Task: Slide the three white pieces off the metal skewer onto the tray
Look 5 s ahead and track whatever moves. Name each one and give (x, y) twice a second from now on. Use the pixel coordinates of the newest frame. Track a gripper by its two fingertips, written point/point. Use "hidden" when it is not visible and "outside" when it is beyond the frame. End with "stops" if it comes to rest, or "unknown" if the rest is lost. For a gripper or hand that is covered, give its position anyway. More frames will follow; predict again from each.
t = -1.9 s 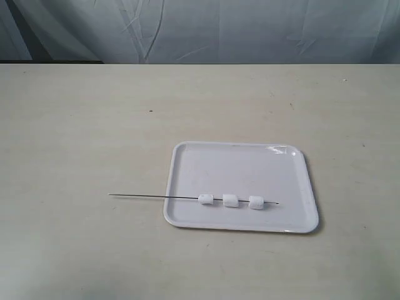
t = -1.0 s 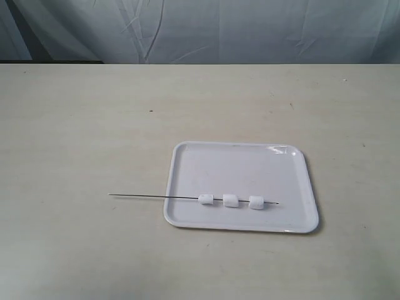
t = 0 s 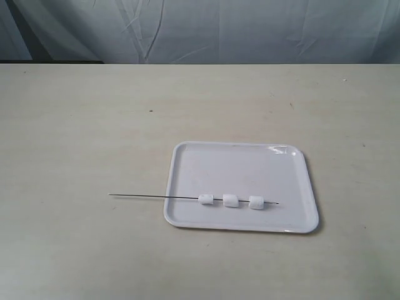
thin metal skewer: (193, 198) (193, 198) (193, 198) (193, 198) (193, 198) (193, 198) (193, 191) (192, 183) (166, 187) (141, 202) (146, 211)
white marshmallow piece: (256, 202) (256, 202) (256, 202) (256, 202) (256, 202) (256, 202) (255, 192) (253, 178) (234, 171) (214, 173) (210, 162)
white marshmallow piece: (231, 201) (231, 201) (231, 201) (231, 201) (231, 201) (231, 201) (231, 191) (230, 179) (210, 176) (191, 182) (191, 176)
white marshmallow piece: (206, 199) (206, 199) (206, 199) (206, 199) (206, 199) (206, 199) (206, 191) (207, 182) (186, 182) (166, 191) (171, 191)
robot's left gripper: outside (57, 189)/(77, 190) (97, 172)/(118, 189) (136, 168)/(148, 194) (130, 173)/(139, 199) (142, 176)/(143, 206) (148, 180)/(149, 205) (150, 193)/(150, 194) (129, 210)/(129, 211) (92, 220)/(92, 221) (127, 239)/(128, 240)
robot's right gripper: outside outside outside outside outside outside outside outside outside (396, 55)/(396, 55) (312, 93)/(312, 93)

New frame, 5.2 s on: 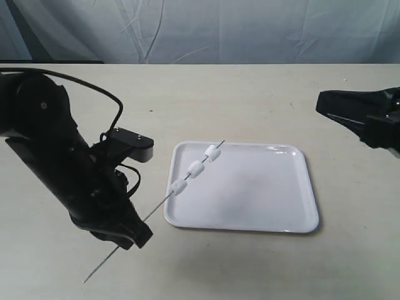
thin metal skewer: (154, 211) (187, 224) (207, 211) (212, 212) (219, 231) (223, 242) (232, 254) (231, 247) (237, 257) (250, 279) (239, 274)
white marshmallow piece: (212, 152) (223, 156) (233, 136) (224, 139) (234, 155) (242, 162) (252, 171) (246, 164) (246, 162) hidden (246, 187)
white marshmallow piece: (196, 169) (211, 176) (224, 158) (220, 161) (229, 177) (236, 185) (246, 195) (241, 189) (246, 199) (261, 218) (247, 212)
white marshmallow piece: (178, 186) (199, 199) (216, 183) (216, 185) (225, 201) (231, 211) (240, 222) (236, 215) (242, 226) (256, 249) (243, 243)
robot's left gripper: (132, 242)/(133, 243) (169, 273)/(171, 273) (199, 261)/(200, 261) (213, 263)/(214, 263) (220, 281)/(221, 281) (221, 291)/(222, 291) outside outside outside outside outside
robot's right gripper: (315, 100)/(315, 100) (310, 140)/(310, 140) (268, 178)/(268, 178) (250, 166)/(256, 177) (239, 168)/(245, 180) (237, 157)/(242, 170) (236, 158)/(241, 171) (236, 161)/(240, 170) (237, 158)/(242, 168) (244, 158)/(251, 167) (240, 159)/(255, 178)

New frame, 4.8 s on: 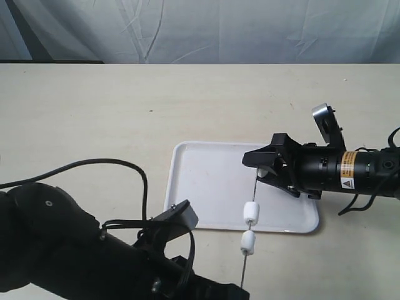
thin metal skewer: (243, 274) (232, 274) (229, 272) (219, 256) (210, 242) (202, 233) (200, 232) (203, 237) (203, 250) (203, 263) (196, 261)
white marshmallow piece: (263, 169) (221, 213) stops
white marshmallow piece: (251, 212) (240, 212) (234, 211) (226, 198) (219, 188) (209, 182) (208, 182) (214, 185) (217, 187) (218, 183) (207, 173)
white marshmallow piece: (248, 242) (236, 244) (232, 241) (223, 226) (215, 212) (206, 203) (205, 203) (210, 207) (210, 220) (209, 232) (200, 231)
robot's left gripper: outside outside outside outside outside (208, 289)/(210, 289) (202, 285)/(203, 284) (203, 288)/(204, 288) (204, 293)/(206, 292) outside outside
robot's right gripper: (241, 159)/(256, 176) (235, 159)/(249, 179) (239, 147)/(253, 166) (228, 153)/(239, 174) (198, 171)/(213, 191) (201, 179)/(208, 188) (199, 178)/(207, 188) (201, 180)/(209, 190) (203, 182)/(207, 187) (207, 163)/(213, 169) (225, 158)/(232, 164)

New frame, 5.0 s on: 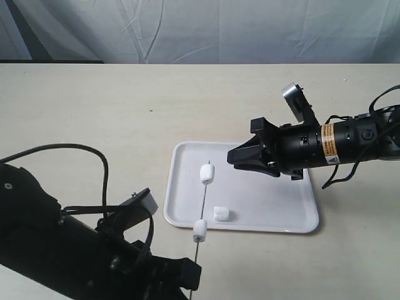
thin metal skewer: (196, 261) (190, 261) (191, 262) (189, 266) (191, 265) (192, 262) (200, 276) (207, 292) (207, 296) (194, 280) (192, 277)
white marshmallow piece: (207, 173) (202, 174) (203, 174) (198, 175) hidden (206, 168) hidden hidden (219, 164) (203, 194) (203, 194)
white marshmallow piece: (200, 231) (195, 231) (196, 232) (193, 236) (197, 235) (198, 232) (206, 246) (214, 262) (213, 267) (198, 249) (200, 247)
robot's right gripper: (225, 158)/(232, 164) (206, 170)/(212, 176) (202, 176)/(209, 182) (196, 180)/(203, 185) (188, 175)/(204, 186) (188, 176)/(203, 186) (190, 177)/(200, 184) (195, 176)/(205, 182) (203, 161)/(216, 165) (195, 165)/(207, 171) (207, 174)/(227, 189)

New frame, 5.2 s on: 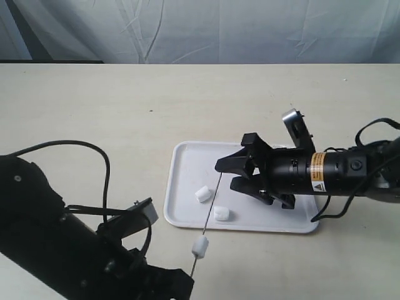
thin metal skewer: (191, 276) (198, 237) (199, 229) (204, 224) (214, 225) (222, 227) (224, 232) (231, 257) (222, 251) (212, 244) (217, 245)
white marshmallow piece: (200, 246) (202, 209) (203, 201) (207, 197) (218, 197) (227, 197) (227, 192) (234, 215) (225, 206) (216, 196) (221, 196)
robot's left gripper: outside outside (211, 275)/(212, 275) (207, 276)/(208, 276) (217, 277)/(219, 277) (226, 274)/(227, 273) (228, 288)/(229, 288) outside outside outside outside
robot's right gripper: (213, 168)/(228, 187) (220, 152)/(230, 173) (208, 171)/(218, 192) (207, 179)/(217, 199) (208, 185)/(215, 199) (208, 189)/(215, 200) (208, 187)/(212, 192) (214, 151)/(221, 160) (213, 182)/(224, 199) (213, 189)/(221, 202) (213, 189)/(221, 201)

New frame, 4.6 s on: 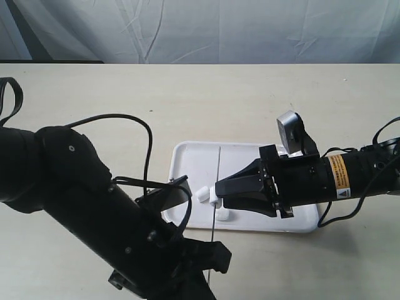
thin metal skewer: (212, 244) (217, 245) (223, 246) (224, 246) (214, 256) (199, 252) (182, 231) (179, 212) (215, 198) (234, 196) (240, 196)
white marshmallow piece: (216, 196) (221, 195) (227, 195) (228, 173) (237, 149) (234, 168) (219, 199) stops
robot's left gripper: outside outside outside outside outside outside (196, 297)/(197, 297) (175, 267)/(176, 267) (219, 223)/(220, 223) (203, 228)/(215, 225) (207, 172)/(207, 172)
robot's right gripper: (213, 189)/(221, 202) (213, 190)/(221, 202) (215, 193)/(219, 199) (211, 166)/(214, 171) (221, 144)/(228, 148) (225, 142)/(234, 149) (223, 140)/(236, 151) (221, 120)/(229, 128) (235, 155)/(242, 159) (238, 152)/(245, 155) (238, 154)/(245, 153)

